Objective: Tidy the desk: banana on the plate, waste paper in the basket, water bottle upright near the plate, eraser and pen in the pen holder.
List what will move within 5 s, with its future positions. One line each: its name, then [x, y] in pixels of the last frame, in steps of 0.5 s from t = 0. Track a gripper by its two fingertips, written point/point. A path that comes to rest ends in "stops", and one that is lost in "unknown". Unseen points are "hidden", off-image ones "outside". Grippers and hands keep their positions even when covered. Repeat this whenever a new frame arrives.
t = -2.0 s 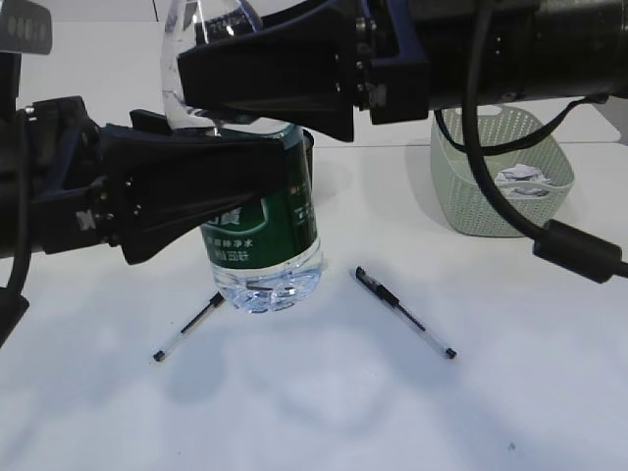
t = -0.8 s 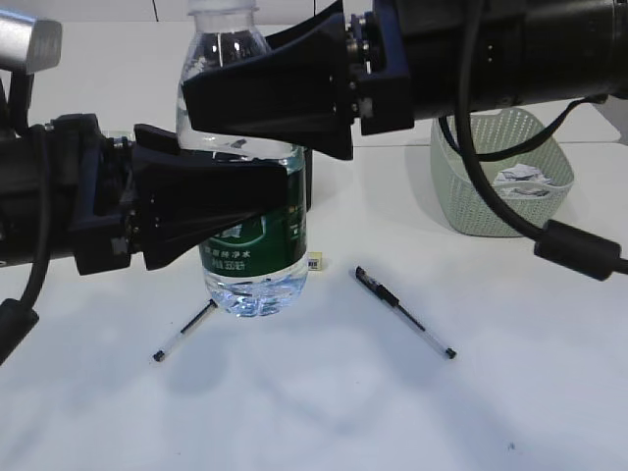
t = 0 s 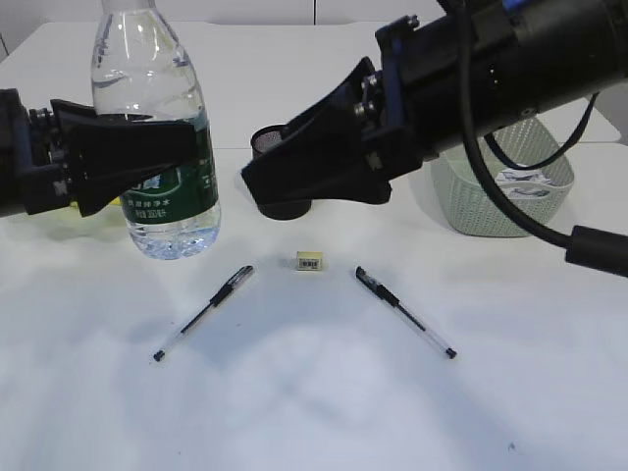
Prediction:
clear water bottle with green label: [154, 126] [113, 137] [55, 126] [52, 120] [42, 93] [64, 138] [95, 189] [118, 214] [114, 214] [114, 218] [109, 225]
robot's left gripper: [182, 133]/[197, 144] [136, 146]/[151, 160] [76, 135]/[96, 145] [71, 136]/[92, 145] [52, 97]/[77, 111] [78, 148]/[103, 162] [92, 199]/[117, 211] [118, 214]/[142, 224] [119, 215]/[143, 224] [119, 215]/[147, 227] [120, 216]/[151, 230]
robot's right gripper: [252, 179]/[280, 143] [372, 234]/[409, 198] [484, 225]/[532, 189] [579, 198]/outside [579, 199]/outside [579, 199]/outside [567, 211]/[625, 198] [566, 210]/[624, 197] [567, 211]/[624, 198] stops

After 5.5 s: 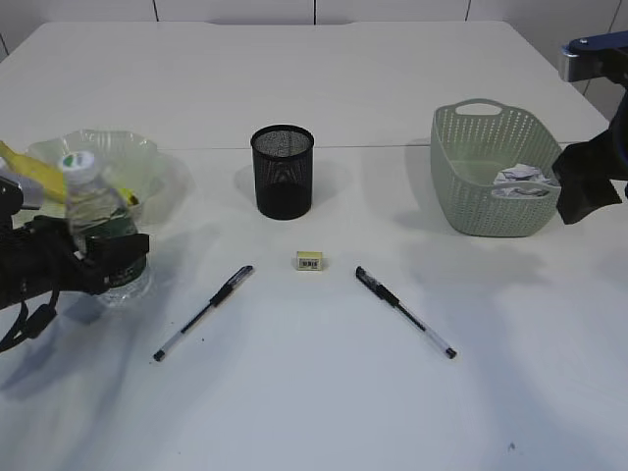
robot's left gripper: [112, 228]/[145, 243] [97, 232]/[135, 248] [90, 204]/[128, 222] [76, 162]/[117, 182] [70, 145]/[111, 165] [45, 112]/[90, 130] outside/[25, 107] outside outside outside outside
robot's right gripper: [569, 214]/[626, 201] [570, 215]/outside [573, 219]/outside [573, 219]/outside [574, 220]/outside [577, 225]/outside [578, 227]/outside [580, 229]/outside [580, 230]/outside [580, 230]/outside [576, 234]/outside

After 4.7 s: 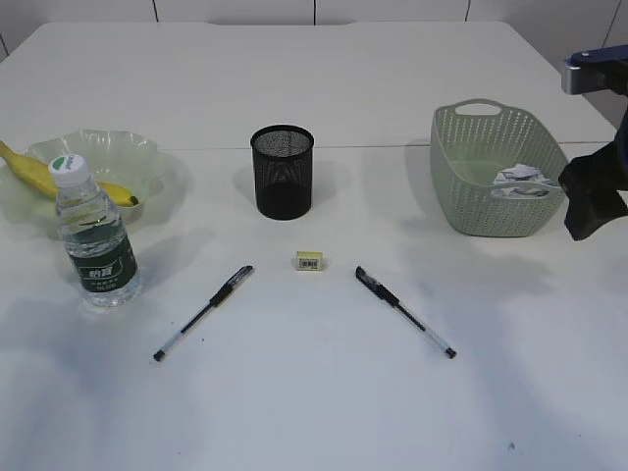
robot's right gripper: [579, 230]/outside [556, 238]/[614, 222] [468, 205]/[521, 186] [360, 167]/[407, 150] [335, 210]/[375, 190] [286, 231]/[330, 223] [282, 238]/[327, 241] [285, 244]/[329, 248] [286, 248]/[330, 252] [286, 257]/[329, 260] [288, 256]/[326, 259]

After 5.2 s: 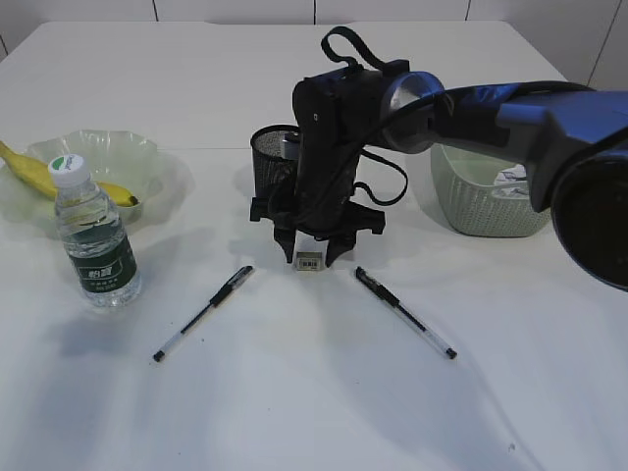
small yellow eraser: [309, 261] [309, 261] [295, 230] [293, 188] [290, 146] [285, 124] hidden hidden hidden [285, 183] [285, 183]
robot's right gripper: [291, 256]/[325, 258] [296, 255]/[319, 257] [284, 226]/[306, 229] [284, 171]/[306, 173] [280, 138]/[302, 140] [273, 118]/[295, 121] [274, 101]/[296, 103] [268, 89]/[290, 91] [267, 87]/[293, 90] [263, 87]/[294, 90] [266, 88]/[298, 91]

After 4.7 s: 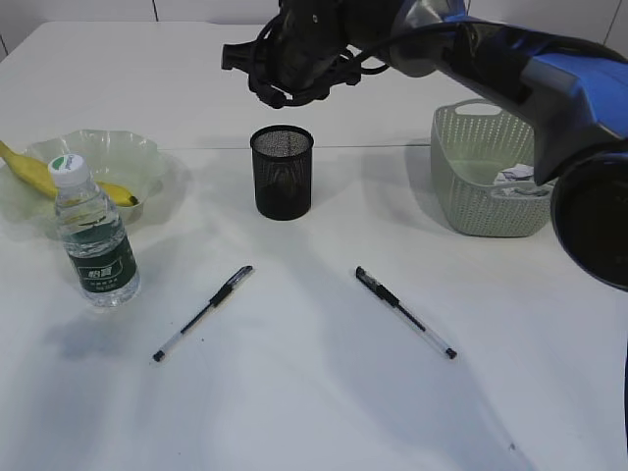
black gel pen: [405, 312] [405, 312] [405, 312] [405, 312] [405, 312] [405, 312] [405, 312] [405, 312] [405, 312] [402, 306] [391, 283]
robot's right gripper: [267, 86]/[299, 90] [276, 109]/[307, 111] [287, 108]/[319, 102] [268, 105]/[302, 101] [348, 211]/[379, 195] [381, 257]/[407, 237] [390, 284]/[416, 268] [379, 298]/[403, 283] [374, 306]/[398, 291] [376, 303]/[392, 294] [383, 300]/[387, 298]

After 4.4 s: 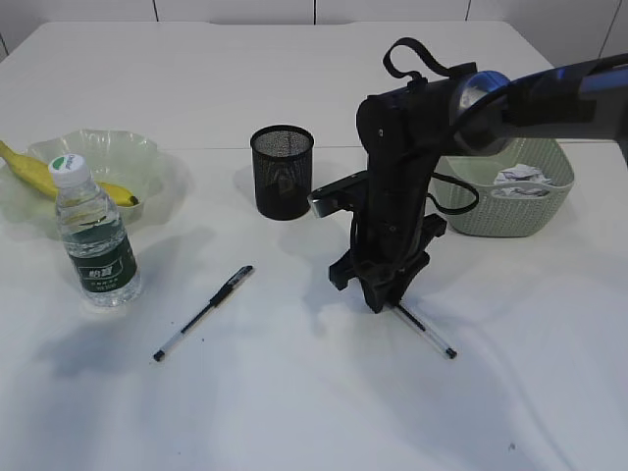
black gel pen: [405, 312] [394, 290] [383, 267] [360, 210] [323, 138] [304, 89] [296, 80] [291, 82] [290, 91] [290, 103] [290, 105]
robot's right gripper: [375, 304]/[394, 293] [382, 300]/[387, 297] [378, 288]/[381, 286] [351, 189]/[355, 188] [316, 122]/[320, 121] [304, 67]/[308, 65] [297, 63]/[301, 62] [294, 73]/[298, 72] [294, 77]/[298, 76] [293, 86]/[298, 85] [291, 86]/[300, 85]

